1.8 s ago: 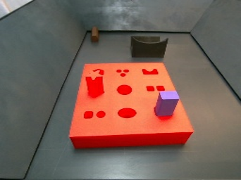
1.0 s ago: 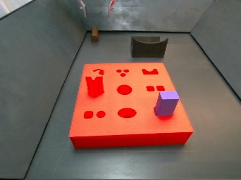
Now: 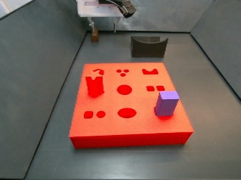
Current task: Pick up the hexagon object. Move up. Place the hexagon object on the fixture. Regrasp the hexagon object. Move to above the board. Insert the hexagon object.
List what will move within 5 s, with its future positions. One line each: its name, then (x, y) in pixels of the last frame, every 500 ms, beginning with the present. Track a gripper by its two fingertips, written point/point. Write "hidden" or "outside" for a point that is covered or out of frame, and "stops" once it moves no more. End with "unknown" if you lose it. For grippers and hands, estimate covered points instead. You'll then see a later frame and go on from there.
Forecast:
brown hexagonal peg: (95, 34) (94, 34) (92, 34) (96, 34) (99, 34) (99, 35) (99, 31) (99, 23) (98, 14) (98, 4) (99, 0)
gripper: (114, 32)/(96, 32) (110, 32)/(92, 33) (105, 35)/(87, 36) (108, 36)/(91, 38) (104, 37)/(96, 37) (103, 37)/(95, 38) (104, 34)/(96, 35) (103, 25)/(95, 26) (103, 15)/(95, 16) (102, 4)/(93, 5) outside

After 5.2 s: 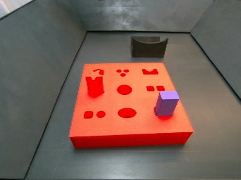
brown hexagonal peg: (101, 0) (110, 0) (121, 1) (131, 2) (142, 1) (147, 5) (152, 10) (150, 30) (149, 40) stops
gripper: outside (117, 1)/(106, 1) (128, 3)/(117, 3) (139, 4)/(127, 5) (150, 5)/(138, 5) (159, 5)/(147, 5) (158, 16)/(147, 16) (156, 36)/(146, 36) (161, 45)/(139, 44) (165, 30)/(142, 30) (169, 14)/(144, 14)

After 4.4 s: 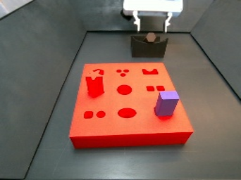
gripper: (165, 33)/(142, 32) (168, 16)/(143, 16) (174, 1)/outside (173, 2)/outside (171, 2)/outside outside outside outside (164, 6)/(139, 4) (160, 25)/(137, 24) (158, 38)/(137, 38)

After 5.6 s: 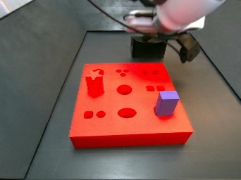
brown hexagonal peg: (151, 33) (156, 16) (159, 6) hidden hidden hidden hidden hidden hidden (82, 20) (85, 44)
gripper: (155, 35)/(145, 35) (161, 19)/(150, 18) outside outside outside outside outside outside outside (93, 14)/(76, 12) (95, 43)/(80, 39)

